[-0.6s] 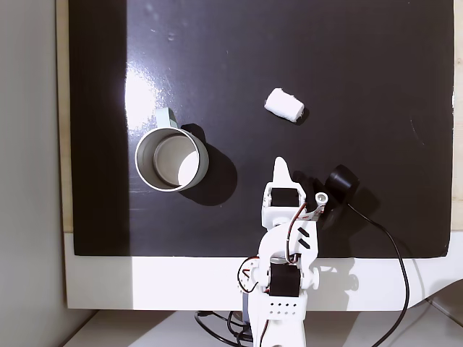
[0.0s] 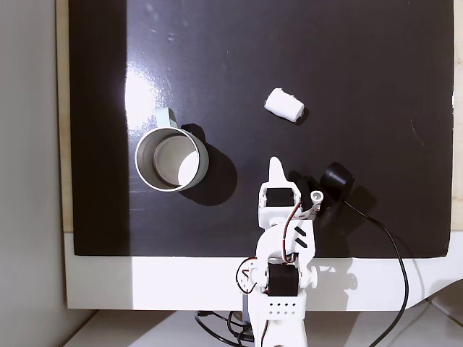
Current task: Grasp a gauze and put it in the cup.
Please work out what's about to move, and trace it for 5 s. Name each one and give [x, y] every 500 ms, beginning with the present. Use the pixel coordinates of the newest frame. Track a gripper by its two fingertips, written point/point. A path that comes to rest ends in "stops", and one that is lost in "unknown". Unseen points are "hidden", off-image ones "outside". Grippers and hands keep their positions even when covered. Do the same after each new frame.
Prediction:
white gauze roll: [284, 106] [284, 106] [284, 106] [284, 106] hidden [284, 106] [282, 112] [247, 123] [226, 129] hidden hidden
gripper: [278, 159]/[279, 159] [275, 159]/[275, 159] [262, 136]/[265, 129] [272, 128]/[292, 103] [272, 122]/[291, 97] [278, 121]/[293, 102] [281, 123]/[284, 119] [273, 118]/[276, 114] [203, 146]/[203, 140] [177, 168]/[176, 163] [177, 169]/[169, 131]

